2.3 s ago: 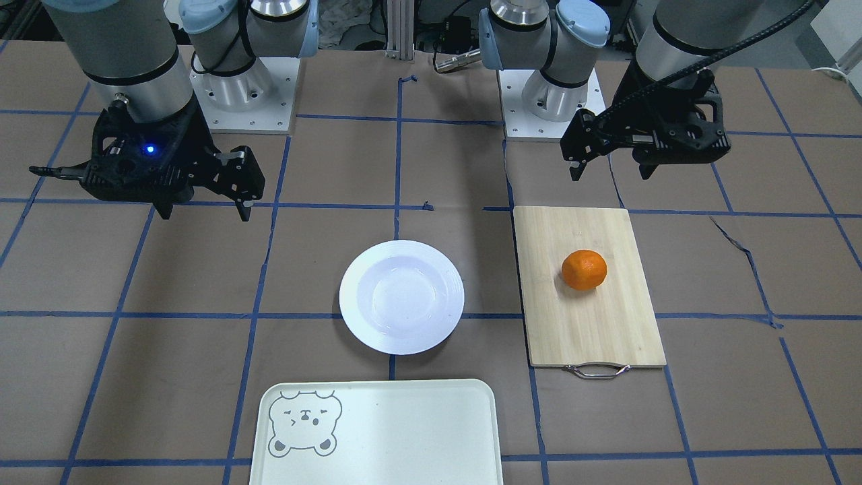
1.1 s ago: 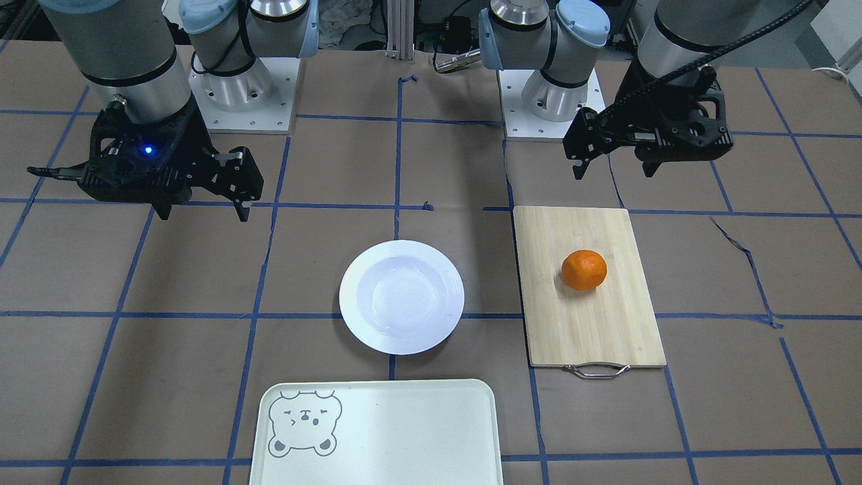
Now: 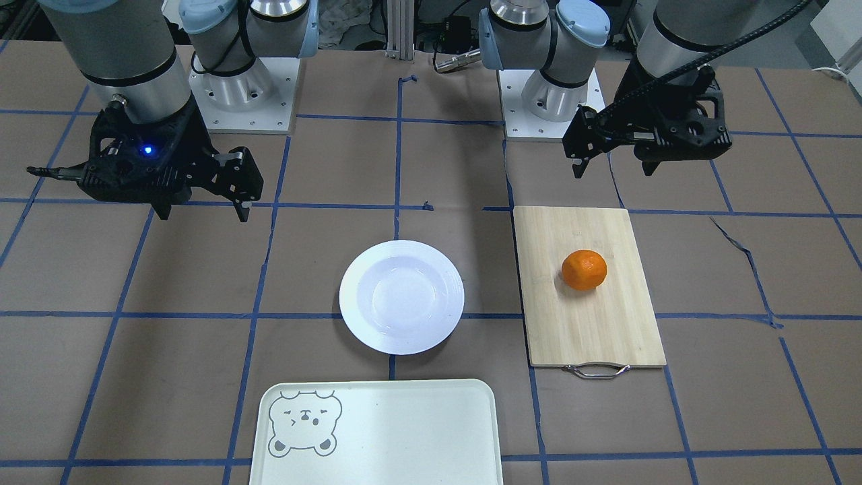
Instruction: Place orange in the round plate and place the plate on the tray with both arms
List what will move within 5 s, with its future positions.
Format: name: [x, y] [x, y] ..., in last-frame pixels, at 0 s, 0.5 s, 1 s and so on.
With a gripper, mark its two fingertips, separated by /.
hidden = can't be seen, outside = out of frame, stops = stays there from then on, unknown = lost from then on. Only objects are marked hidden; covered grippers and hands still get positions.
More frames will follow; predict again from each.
orange: [583, 269] [583, 269] [583, 269] [583, 269] [583, 269] [583, 269] [583, 269] [572, 282] [557, 299] [501, 301] [430, 296]
robot's left gripper: [645, 171]/[581, 173] [674, 181]/[614, 189] [655, 225]/[605, 235] [638, 259]/[593, 270] [615, 276]/[573, 285] [608, 275]/[567, 284] [604, 275]/[573, 281] [625, 289]/[592, 298] [581, 307]/[549, 320] [507, 315]/[476, 331] [454, 300]/[423, 316]

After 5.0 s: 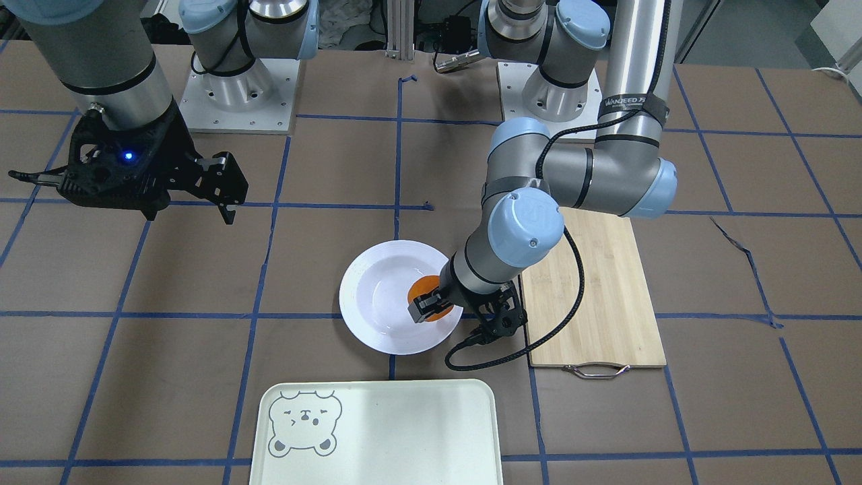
orange: [430, 296] [422, 296] [415, 295] [420, 300] [423, 303] [423, 303] [423, 303] [424, 303] [426, 304] [426, 319] [425, 339]
round white plate: [401, 296] [401, 296] [401, 296] [401, 296] [401, 296] [401, 296] [401, 296] [403, 297] [406, 298] [406, 311] [404, 329]
robot's left gripper: [454, 300]/[423, 316] [442, 293]/[409, 308] [456, 291]/[413, 311] [528, 297]/[477, 312] [617, 247]/[559, 262] [668, 213]/[608, 229] [667, 201]/[606, 214] [668, 197]/[606, 209] [670, 192]/[608, 204] [666, 191]/[605, 203] [663, 191]/[601, 202]
robot's right gripper: [229, 219]/[158, 215] [228, 220]/[157, 216] [246, 226]/[179, 225] [303, 264]/[248, 267] [353, 287]/[310, 289] [373, 292]/[332, 295] [387, 294]/[347, 297] [389, 296]/[350, 297] [386, 297]/[360, 298] [378, 299]/[371, 299] [374, 307]/[371, 306]

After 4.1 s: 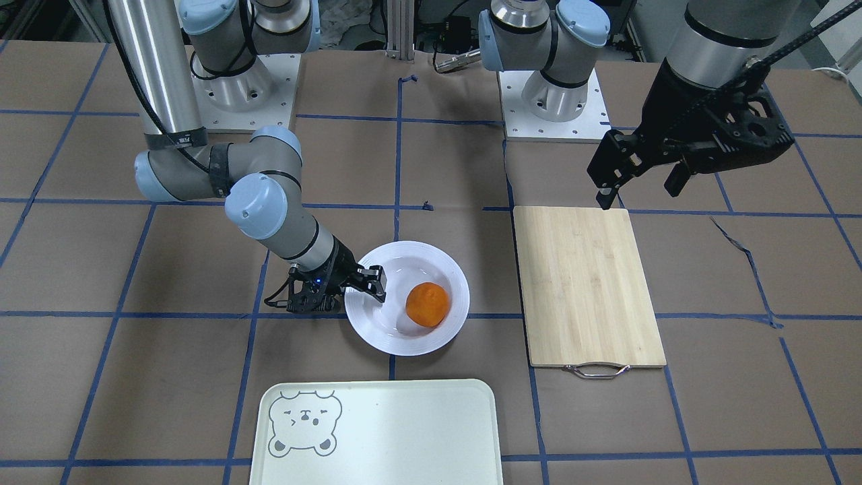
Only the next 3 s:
orange: [427, 304] [426, 325] [425, 345] [423, 369] [412, 411] [402, 453] [395, 484]
round white plate: [407, 298] [405, 316] [404, 335] [401, 356] [392, 398] [382, 440] [376, 470]
robot's left gripper: [669, 192]/[607, 204] [666, 191]/[604, 203] [661, 189]/[600, 200] [657, 189]/[596, 199] [647, 192]/[587, 201] stops
robot's right gripper: [384, 298]/[363, 298] [378, 299]/[372, 300] [372, 312]/[369, 312] [365, 352]/[362, 351] [356, 448]/[353, 447] [331, 465]/[317, 460] [295, 453]/[242, 443]

